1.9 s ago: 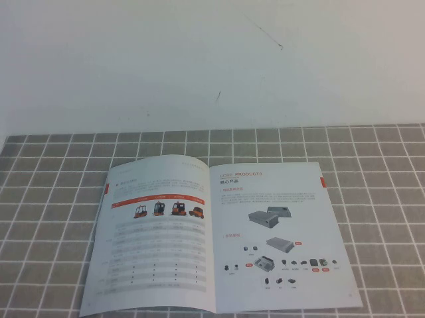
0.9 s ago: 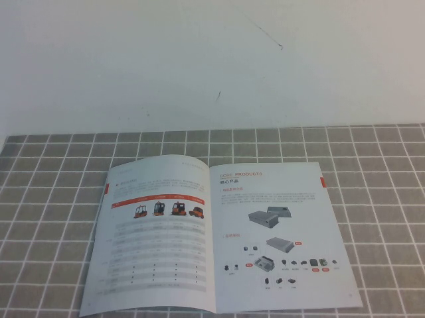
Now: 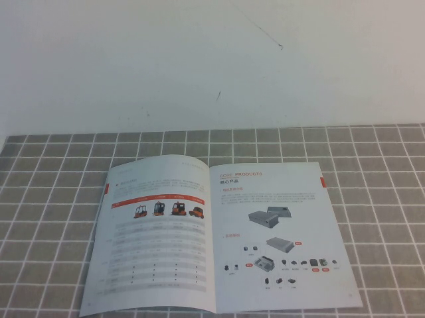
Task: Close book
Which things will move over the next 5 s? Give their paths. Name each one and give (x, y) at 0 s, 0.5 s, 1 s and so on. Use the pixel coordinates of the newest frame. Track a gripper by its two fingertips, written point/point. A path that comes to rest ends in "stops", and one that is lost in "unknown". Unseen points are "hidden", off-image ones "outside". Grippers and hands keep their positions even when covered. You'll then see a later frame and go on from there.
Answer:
robot's left gripper: outside outside outside outside outside outside outside (4, 206)/(4, 206) (71, 240)/(71, 240) (77, 230)/(77, 230) (75, 236)/(75, 236)
robot's right gripper: outside outside outside outside outside outside outside outside (352, 209)/(352, 209) (325, 245)/(325, 245) (323, 245)/(323, 245)

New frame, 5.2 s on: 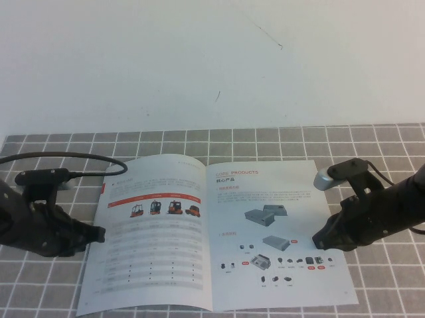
white brochure book: (213, 234) (221, 232) (239, 229) (270, 222) (273, 233) stops
robot's left gripper: (76, 241)/(76, 241) (83, 242)/(83, 242) (136, 227)/(136, 227) (173, 178)/(173, 178) (114, 141)/(114, 141) outside outside outside outside outside outside
robot's right gripper: (323, 245)/(323, 245) (323, 245)/(323, 245) (322, 245)/(322, 245) (322, 240)/(322, 240) (393, 167)/(393, 167) outside outside outside outside stops

